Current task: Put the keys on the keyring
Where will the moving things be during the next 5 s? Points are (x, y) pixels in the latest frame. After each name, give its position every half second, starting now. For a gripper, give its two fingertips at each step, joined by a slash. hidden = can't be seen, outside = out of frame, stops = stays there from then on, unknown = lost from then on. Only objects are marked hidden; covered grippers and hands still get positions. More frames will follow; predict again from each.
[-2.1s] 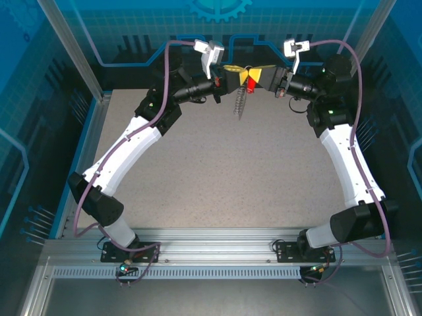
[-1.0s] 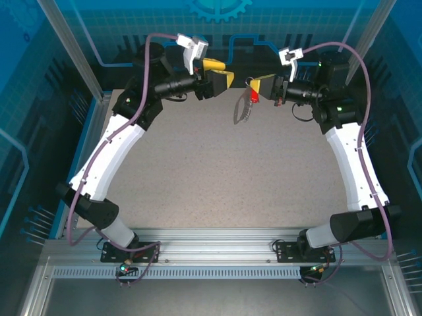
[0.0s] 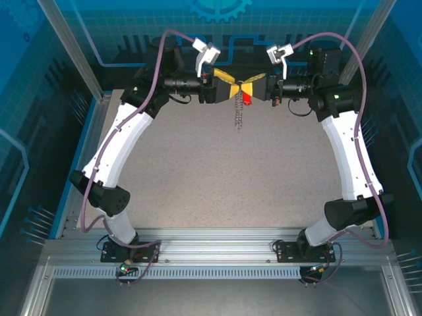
metal keyring holder with rings: (239, 107) (235, 107) (236, 107) (236, 107) (236, 107) (236, 102) (235, 97) (237, 95) (230, 98) (231, 97) (241, 93)
key with red tag: (247, 97) (244, 97) (244, 97) (244, 96) (245, 96) (243, 89) (242, 85) (242, 84) (242, 81) stops
robot's left gripper: (234, 81)/(238, 88) (237, 81)/(239, 86) (234, 77)/(237, 82) (235, 81)/(237, 84) (238, 83)/(238, 83) (237, 73)/(237, 73) (238, 72)/(238, 72) (237, 70)/(237, 70) (237, 70)/(237, 70) (237, 67)/(237, 67) (237, 65)/(237, 65)
robot's right gripper: (243, 87)/(243, 87) (240, 87)/(240, 87) (240, 87)/(240, 87) (240, 87)/(240, 87) (241, 86)/(241, 86) (245, 95)/(246, 93) (250, 88)/(252, 84) (243, 89)/(246, 85) (237, 88)/(238, 87) (235, 92)/(235, 92) (229, 97)/(232, 94)

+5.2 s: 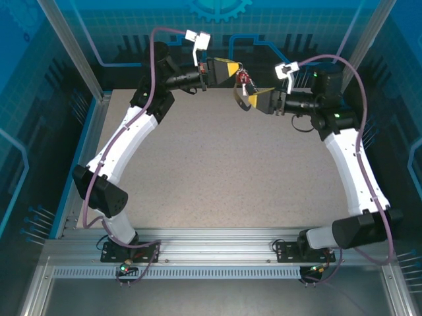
metal keyring holder with rings: (245, 91) (237, 90) (234, 90) (229, 87) (228, 87) (231, 92) (235, 97) (238, 103) (234, 104) (235, 105) (238, 105)
key with red tag: (243, 81) (243, 79) (243, 77) (239, 76) (238, 74) (239, 80) (241, 88) (243, 96) (240, 97) stops
robot's left gripper: (237, 66)/(237, 66) (237, 64)/(237, 64) (236, 63)/(236, 63) (236, 60)/(236, 60) (236, 60)/(236, 60) (233, 60)/(235, 61) (225, 62)/(228, 66) (228, 76)/(231, 79) (233, 78)/(235, 81) (235, 80)/(236, 82) (237, 82)/(237, 82)
robot's right gripper: (249, 99)/(253, 97) (260, 67)/(263, 66) (244, 59)/(246, 59) (240, 59)/(242, 59) (239, 61)/(240, 61) (241, 65)/(241, 65) (248, 71)/(248, 71) (244, 82)/(244, 82) (240, 84)/(240, 84) stops

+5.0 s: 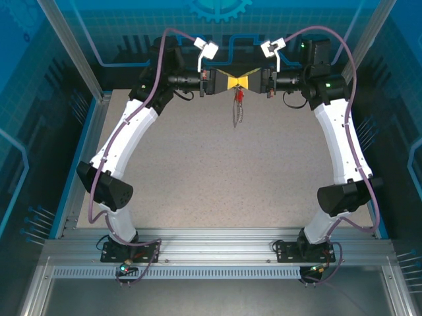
metal keyring holder with rings: (238, 105) (236, 100) (235, 94) (233, 94) (230, 90) (226, 88) (231, 90) (233, 90) (234, 90) (235, 89) (242, 94)
key with red tag: (239, 96) (242, 89) (244, 82) (245, 81) (239, 83) (236, 84) (241, 82) (242, 80) (243, 79) (242, 79) (245, 84)
robot's left gripper: (237, 82)/(237, 82) (239, 73)/(239, 73) (239, 68)/(239, 68) (241, 68)/(241, 68) (240, 65)/(240, 65) (238, 65)/(238, 65) (241, 63)/(241, 63) (241, 62)/(241, 62) (240, 61)/(240, 61) (240, 60)/(240, 60) (228, 59)/(231, 61)
robot's right gripper: (239, 82)/(239, 82) (250, 78)/(253, 76) (247, 85)/(252, 81) (242, 83)/(244, 81) (238, 86)/(238, 86) (232, 86)/(232, 86) (260, 84)/(263, 82) (252, 64)/(255, 64) (245, 63)/(247, 63) (243, 62)/(243, 62) (251, 64)/(251, 64)

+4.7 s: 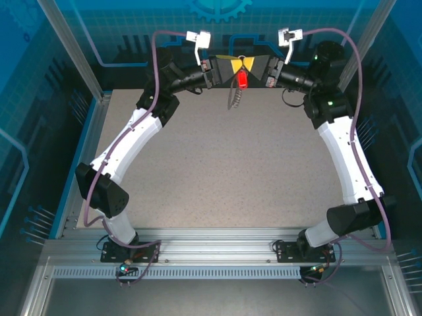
metal keyring holder with rings: (235, 88) (247, 97) (242, 106) (237, 115) (235, 114) (231, 115) (234, 109) (238, 104) (235, 99) (231, 99) (223, 82)
key with red tag: (242, 78) (247, 88) (244, 97) (241, 107) (238, 106) (237, 105) (239, 98) (241, 91) (241, 87) (243, 86) (233, 85)
robot's left gripper: (238, 60)/(240, 62) (227, 60)/(230, 63) (228, 77)/(231, 80) (233, 86)/(235, 90) (236, 90)/(238, 94) (238, 92)/(238, 92) (239, 85)/(239, 85) (239, 74)/(239, 74) (239, 73)/(239, 73) (239, 70)/(239, 70) (238, 69)/(238, 69)
robot's right gripper: (245, 61)/(245, 61) (250, 72)/(250, 72) (245, 90)/(245, 90) (242, 94)/(242, 94) (241, 92)/(241, 92) (240, 92)/(240, 92) (248, 84)/(251, 82) (250, 92)/(257, 89) (240, 92)/(249, 88) (240, 89)/(240, 89) (230, 87)/(230, 87)

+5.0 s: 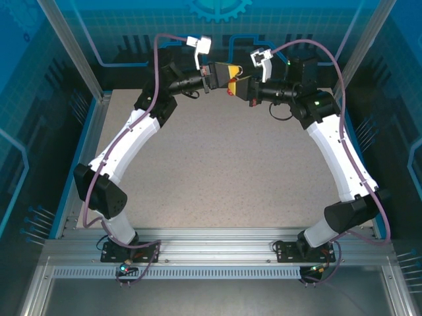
metal keyring holder with rings: (223, 82) (225, 89) (235, 98) (232, 100) (225, 92) (229, 97) (237, 102) (237, 103) (235, 103) (238, 106) (238, 108)
key with red tag: (233, 85) (235, 86) (244, 89) (240, 90) (235, 89) (238, 89) (243, 88) (245, 86) stops
robot's left gripper: (238, 69)/(238, 69) (237, 69)/(237, 69) (239, 72)/(239, 72) (239, 72)/(239, 72) (238, 71)/(238, 71) (237, 73)/(237, 74) (237, 78)/(238, 78) (237, 80)/(237, 80) stops
robot's right gripper: (230, 87)/(230, 87) (233, 87)/(233, 87) (242, 91)/(242, 91) (242, 91)/(242, 91) (231, 90)/(231, 90) (243, 91)/(243, 91) (243, 91)/(243, 91) (244, 88)/(244, 88) (245, 85)/(245, 85) (244, 85)/(244, 85) (244, 91)/(244, 91)

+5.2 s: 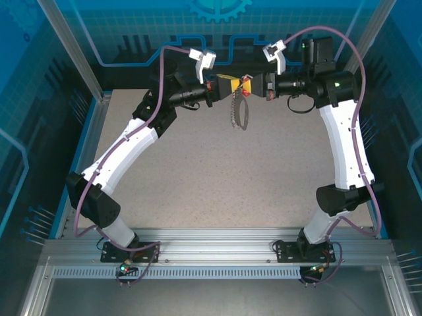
metal keyring holder with rings: (239, 108) (238, 106) (237, 105) (239, 110) (238, 117) (235, 123) (225, 130) (221, 135) (221, 139) stops
key with red tag: (247, 85) (246, 85) (246, 84) (248, 87) (246, 104) (238, 113) (230, 140) (226, 154) (223, 159) (222, 163) (222, 163)
robot's left gripper: (238, 82)/(238, 82) (238, 79)/(238, 79) (238, 80)/(238, 80) (236, 86)/(240, 89) (214, 91)/(221, 94) (195, 94)/(205, 96) (193, 99)/(203, 100) (191, 105)/(201, 105) (190, 109)/(200, 111) (175, 116)/(192, 118) (138, 136)/(163, 136)
robot's right gripper: (245, 87)/(245, 87) (244, 84)/(244, 84) (244, 86)/(244, 86) (248, 87)/(248, 87) (246, 108)/(246, 108) (236, 102)/(236, 102) (227, 124)/(227, 124) (223, 157)/(223, 157) (219, 168)/(227, 170) (251, 144)/(270, 147) (291, 146)/(314, 154)

